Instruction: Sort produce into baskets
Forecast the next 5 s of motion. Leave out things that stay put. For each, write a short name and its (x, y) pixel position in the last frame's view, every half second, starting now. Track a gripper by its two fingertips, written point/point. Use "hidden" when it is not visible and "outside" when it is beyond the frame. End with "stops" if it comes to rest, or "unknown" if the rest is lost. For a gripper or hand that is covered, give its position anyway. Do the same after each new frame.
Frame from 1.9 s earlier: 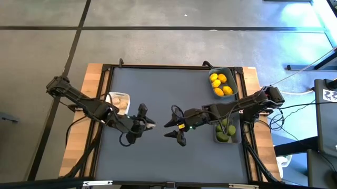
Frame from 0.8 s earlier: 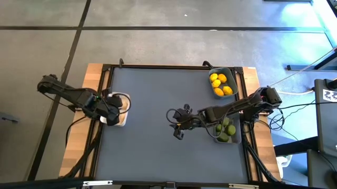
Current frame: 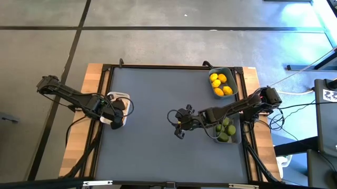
robot's left gripper: (120, 109)/(122, 115) (122, 109)/(124, 116) (137, 111)/(137, 113) (139, 107)/(139, 107) (140, 108)/(140, 108) (140, 108)/(140, 108) (140, 108)/(140, 108) (140, 109)/(140, 109) (132, 108)/(132, 109) (131, 109)/(131, 110) (133, 107)/(133, 107)
robot's right gripper: (172, 124)/(176, 117) (172, 125)/(176, 118) (171, 116)/(172, 113) (174, 110)/(174, 110) (188, 110)/(188, 109) (201, 103)/(201, 103) (208, 103)/(208, 103) (209, 105)/(209, 105) stops

